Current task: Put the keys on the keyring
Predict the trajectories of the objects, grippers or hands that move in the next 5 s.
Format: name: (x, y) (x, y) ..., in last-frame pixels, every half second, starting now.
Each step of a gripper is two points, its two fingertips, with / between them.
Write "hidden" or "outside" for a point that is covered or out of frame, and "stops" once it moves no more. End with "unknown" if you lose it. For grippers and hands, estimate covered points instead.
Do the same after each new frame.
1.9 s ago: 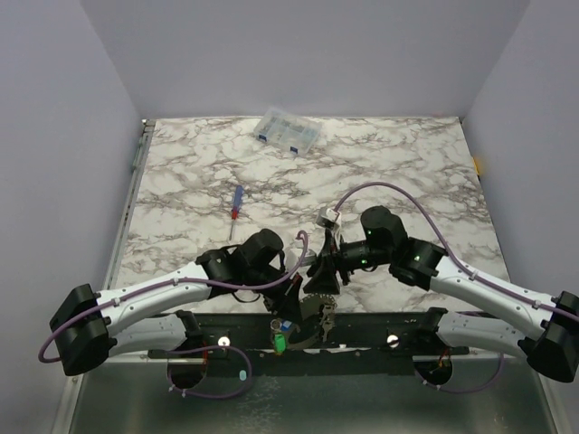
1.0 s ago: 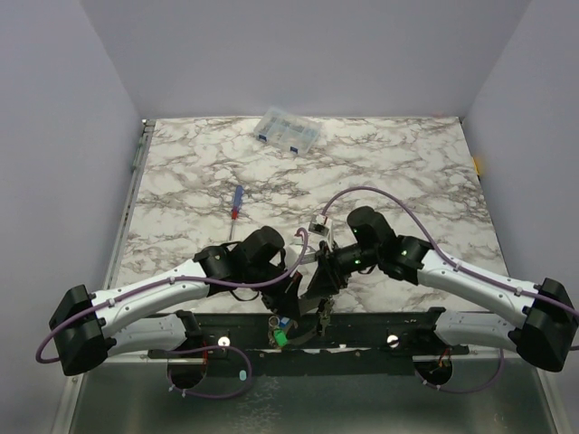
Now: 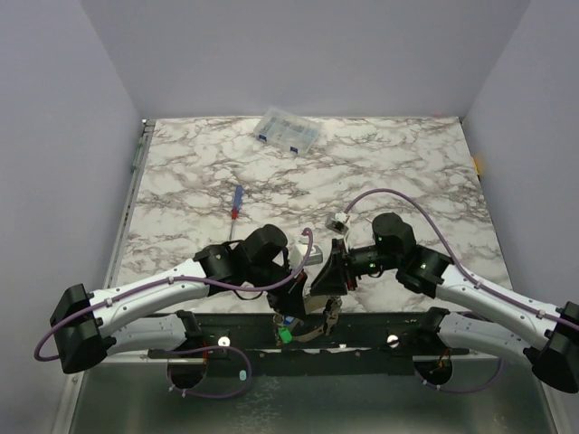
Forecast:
large metal keyring with tagged keys: (310, 317) (310, 319) (309, 316) (311, 321) (313, 320) (313, 316) (315, 302) (317, 301) (317, 304) (318, 307) (319, 309)
robot's left gripper: (306, 314)/(306, 315) (305, 316)/(305, 317) (305, 312)/(305, 313) (307, 319)/(307, 320) (308, 319)/(308, 320) (310, 309)/(311, 312) (311, 282)/(317, 299) (313, 276)/(316, 292) (321, 281)/(322, 293) (325, 286)/(325, 294) (326, 291)/(326, 291)
robot's right gripper: (310, 293)/(311, 288) (309, 296)/(308, 292) (310, 308)/(306, 291) (308, 307)/(307, 300) (312, 305)/(311, 302) (313, 295)/(313, 292) (319, 289)/(319, 285) (320, 293)/(319, 289) (321, 298)/(320, 294) stops

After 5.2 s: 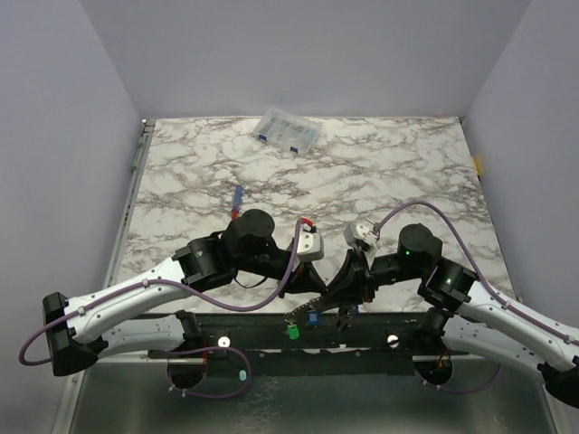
large metal keyring with tagged keys: (319, 308) (315, 299) (314, 292) (313, 286) (314, 283) (319, 283) (320, 278) (324, 272) (322, 269) (319, 267) (316, 261)
robot's left gripper: (326, 290)/(326, 290) (318, 285)/(318, 285) (316, 286)/(316, 286) (314, 278)/(314, 278) (319, 269)/(319, 269) (321, 264)/(321, 264) (325, 258)/(325, 258) (327, 252)/(327, 252) (330, 245)/(330, 245) stops
robot's right gripper: (322, 297)/(321, 293) (322, 297)/(319, 268) (321, 287)/(321, 254) (319, 288)/(320, 260) (311, 274)/(317, 251) (316, 264)/(327, 243) (317, 269)/(329, 251) (313, 266)/(322, 254) (314, 254)/(317, 249) (312, 254)/(318, 244) (317, 248)/(318, 246)

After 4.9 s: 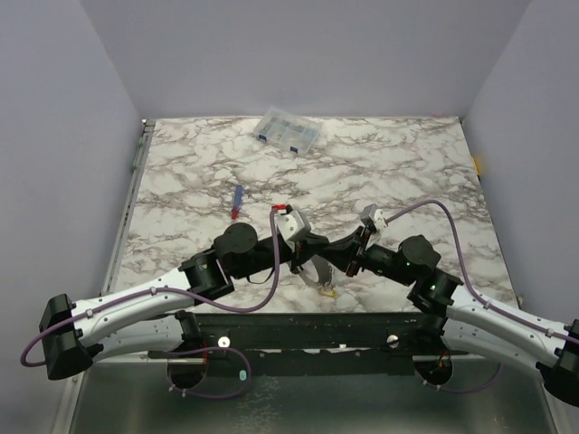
large metal keyring with tagged keys: (316, 266) (315, 239) (315, 240) (316, 241) (316, 241) (316, 242) (316, 244) (315, 245) stops
robot's left gripper: (329, 241)/(329, 241) (287, 232)/(315, 248) (282, 216)/(308, 221) (306, 210)/(320, 219) (314, 205)/(321, 212) (313, 211)/(316, 214) (314, 214)/(314, 214) (318, 212)/(318, 212) (318, 209)/(331, 222) (319, 216)/(330, 225) (328, 221)/(329, 222)
robot's right gripper: (317, 248)/(317, 247) (321, 245)/(342, 238) (336, 239)/(364, 241) (354, 235)/(380, 241) (350, 241)/(375, 244) (347, 241)/(372, 244) (348, 239)/(372, 241) (349, 230)/(371, 231) (361, 228)/(388, 233) stops

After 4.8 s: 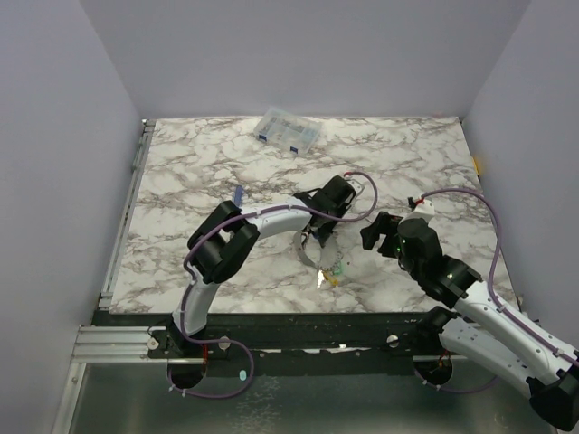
robot's left gripper: (326, 221)/(331, 224) (329, 221)/(329, 221) (328, 220)/(328, 220) (326, 218)/(326, 218) (318, 224)/(318, 224) (313, 233)/(313, 233) (311, 231)/(311, 231) (310, 226)/(310, 226) (299, 220)/(312, 225) (318, 229)/(333, 236) (328, 228)/(338, 238)
robot's right gripper: (363, 229)/(390, 235) (363, 230)/(389, 236) (364, 230)/(389, 235) (352, 235)/(376, 236) (342, 231)/(368, 229) (325, 238)/(346, 230) (316, 244)/(331, 231) (309, 244)/(325, 231) (325, 221)/(349, 220) (366, 221)/(395, 233) (388, 215)/(418, 229)

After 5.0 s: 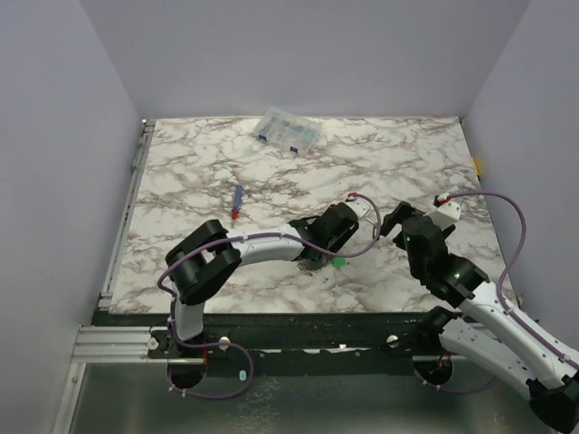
large metal keyring with tagged keys: (314, 250) (314, 250) (312, 249) (311, 249) (310, 248) (310, 248) (310, 247) (322, 236) (311, 233) (305, 227) (309, 226)
robot's left gripper: (328, 228)/(338, 238) (322, 224)/(331, 240) (322, 218)/(321, 235) (333, 226)/(329, 240) (333, 231)/(331, 238) (335, 232)/(334, 233) (327, 232)/(327, 232) (329, 221)/(329, 221) (325, 212)/(325, 212) (311, 201)/(311, 201) (303, 200)/(303, 200)
robot's right gripper: (388, 215)/(418, 229) (389, 217)/(418, 230) (397, 212)/(426, 226) (399, 212)/(428, 225) (398, 212)/(428, 225) (397, 212)/(427, 224) (395, 212)/(424, 223) (388, 210)/(417, 218) (358, 214)/(384, 205) (327, 230)/(344, 211) (313, 225)/(328, 206)

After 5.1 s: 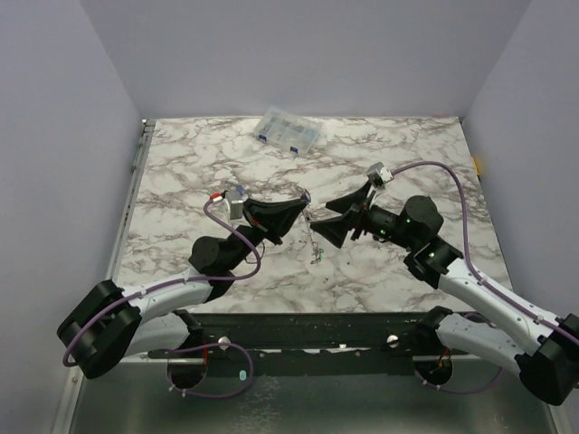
large metal keyring with tagged keys: (310, 226) (310, 229) (307, 228) (310, 225) (318, 220) (317, 220) (317, 216) (323, 226) (319, 226) (319, 235) (314, 232)
robot's left gripper: (304, 200)/(304, 200) (312, 205)/(312, 205) (314, 204)/(314, 204) (314, 199)/(314, 199) (317, 198)/(317, 198) (317, 198)/(317, 198) (317, 199)/(317, 199) (316, 203)/(316, 203) (315, 207)/(315, 207) (317, 214)/(317, 214) (318, 215)/(318, 215)
robot's right gripper: (311, 224)/(326, 205) (308, 215)/(318, 201) (308, 217)/(317, 204) (309, 222)/(321, 208) (310, 222)/(326, 209) (318, 217)/(336, 204) (312, 209)/(328, 197) (313, 212)/(318, 205) (310, 216)/(314, 209) (308, 229)/(317, 208) (311, 221)/(313, 218)

